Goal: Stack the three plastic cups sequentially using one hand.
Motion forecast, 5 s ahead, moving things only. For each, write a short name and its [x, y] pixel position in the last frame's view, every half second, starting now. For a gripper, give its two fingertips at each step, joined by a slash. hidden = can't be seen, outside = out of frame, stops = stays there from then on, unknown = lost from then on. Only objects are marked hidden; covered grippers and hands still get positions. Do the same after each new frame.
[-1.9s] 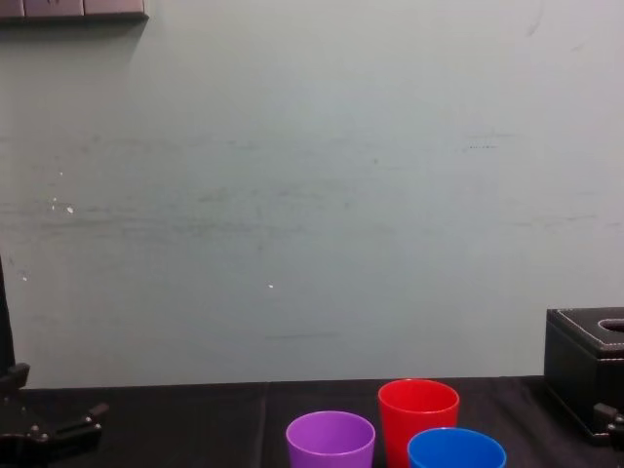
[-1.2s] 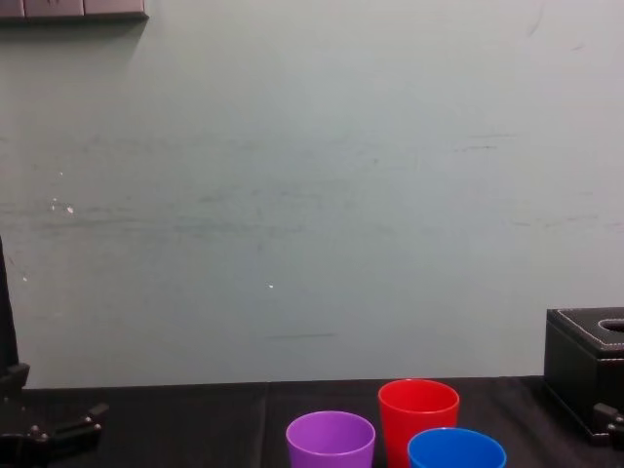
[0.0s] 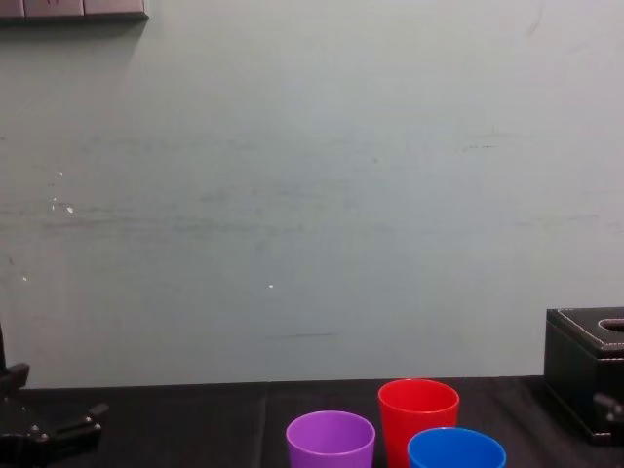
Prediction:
blue plastic cup: [456, 460] [456, 460] [456, 460] [456, 460] [456, 460] [456, 460] [454, 459] [452, 458] [452, 458] [452, 458] [465, 409]
right gripper: [598, 404]/[622, 384] outside outside [507, 466]/[566, 455] [448, 466]/[513, 456] [416, 466]/[477, 450] [405, 466]/[467, 444] [397, 466]/[460, 438] [395, 466]/[460, 437] [399, 466]/[457, 439] [408, 385]/[480, 358]

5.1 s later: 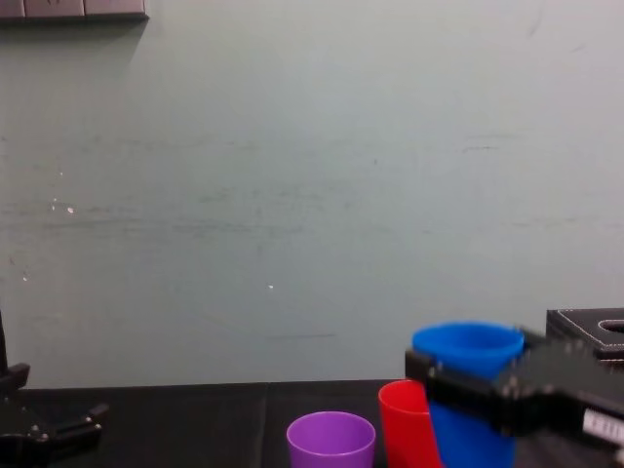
blue plastic cup: [469, 397] [457, 305] [431, 306] [422, 330] [417, 345] [417, 359] [416, 372] [417, 386] [417, 396] [418, 404] [418, 411]
right gripper: [410, 364]/[486, 337] [403, 268]/[477, 254] [383, 271]/[449, 259] [376, 297]/[439, 284] [372, 314]/[434, 299] [372, 329]/[433, 313] [372, 343]/[432, 328] [373, 358]/[434, 341] [373, 368]/[434, 350] [372, 371]/[434, 352] [371, 373]/[435, 353]

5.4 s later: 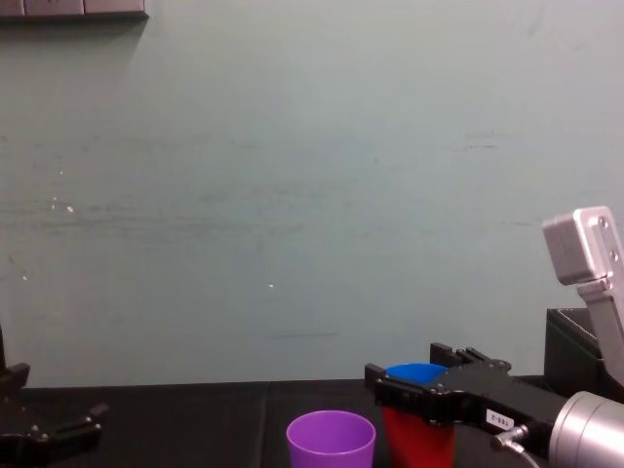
right gripper: [370, 375]/[435, 354] [394, 356]/[461, 332] [419, 390]/[488, 356] [409, 464]/[481, 431] [346, 466]/[420, 444] [302, 466]/[376, 434] [291, 466]/[366, 429] [280, 466]/[356, 425] [274, 463]/[351, 422] [271, 462]/[348, 422] [276, 456]/[355, 418]

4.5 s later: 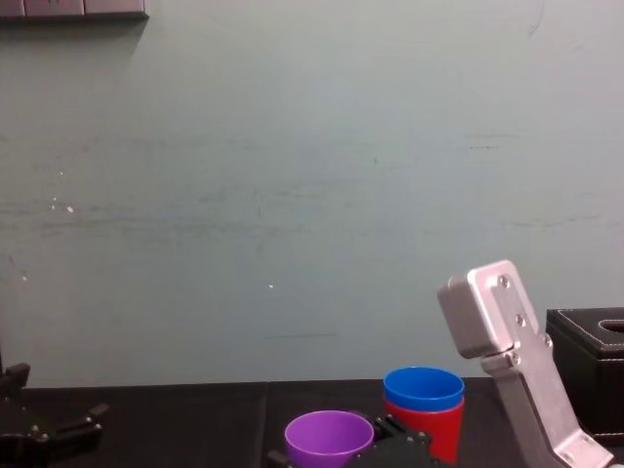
purple plastic cup: [329, 455] [331, 455] [332, 455] [333, 454] [355, 400] [389, 324] [410, 296] [417, 310] [424, 324] [423, 335] [424, 347]
right gripper: [271, 462]/[348, 422] [276, 456]/[355, 418] [280, 454]/[352, 420] [284, 451]/[349, 421] [306, 375]/[376, 352] [342, 290]/[412, 275] [366, 263]/[433, 250] [374, 278]/[439, 265] [382, 293]/[445, 279] [382, 306]/[444, 290] [382, 320]/[445, 303]

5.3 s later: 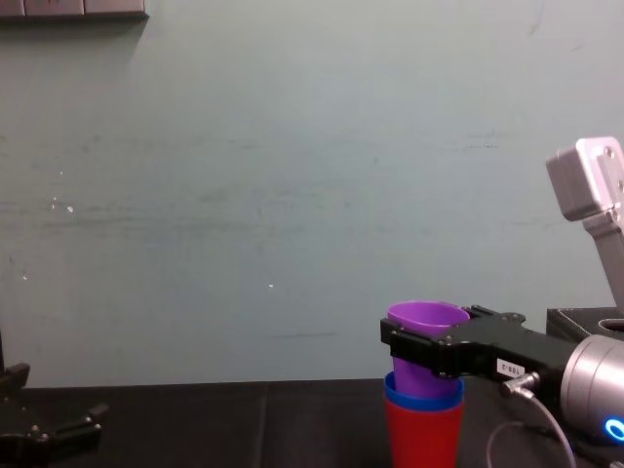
purple plastic cup: [427, 357] [425, 367] [423, 376] [420, 386] [420, 391] [422, 401] [423, 407] stops
right gripper: [385, 330]/[448, 313] [383, 340]/[445, 322] [381, 350]/[442, 332] [377, 361]/[438, 342] [377, 366]/[438, 347] [374, 368]/[439, 345] [376, 356]/[444, 331] [410, 349]/[481, 323] [464, 372]/[539, 346] [518, 408]/[599, 383] [540, 420]/[622, 396]

